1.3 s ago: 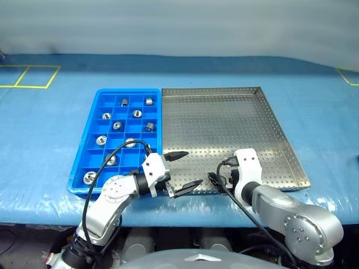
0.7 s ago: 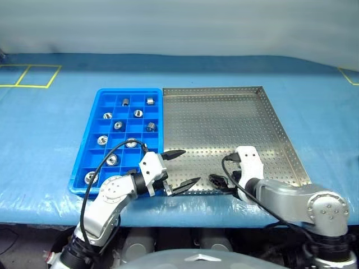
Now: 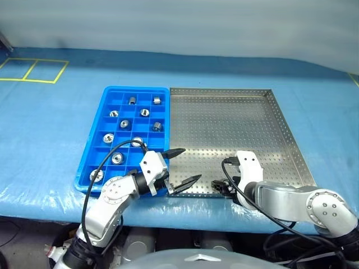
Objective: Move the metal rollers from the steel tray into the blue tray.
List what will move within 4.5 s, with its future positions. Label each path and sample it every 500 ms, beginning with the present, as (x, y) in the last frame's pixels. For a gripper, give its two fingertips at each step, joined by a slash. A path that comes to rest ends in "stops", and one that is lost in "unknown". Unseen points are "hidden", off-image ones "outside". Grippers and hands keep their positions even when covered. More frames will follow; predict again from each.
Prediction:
metal roller: (224, 184) (224, 183) (215, 150) (185, 143) (168, 154) (175, 163) (177, 165) (163, 169) (149, 172) (139, 175)
left gripper: (186, 149)/(202, 175) (183, 146)/(200, 171) (157, 120)/(181, 135) (125, 123)/(152, 134) (118, 129)/(146, 138) (126, 129)/(152, 140) (134, 129)/(160, 141) (147, 126)/(170, 139) (159, 123)/(180, 137) (169, 122)/(190, 138)
right gripper: (212, 183)/(221, 181) (218, 184)/(222, 180) (208, 153)/(213, 147) (179, 147)/(183, 140) (162, 160)/(167, 151) (169, 168)/(176, 158) (174, 168)/(190, 153) (186, 161)/(206, 149) (199, 154)/(223, 145) (209, 151)/(236, 146)

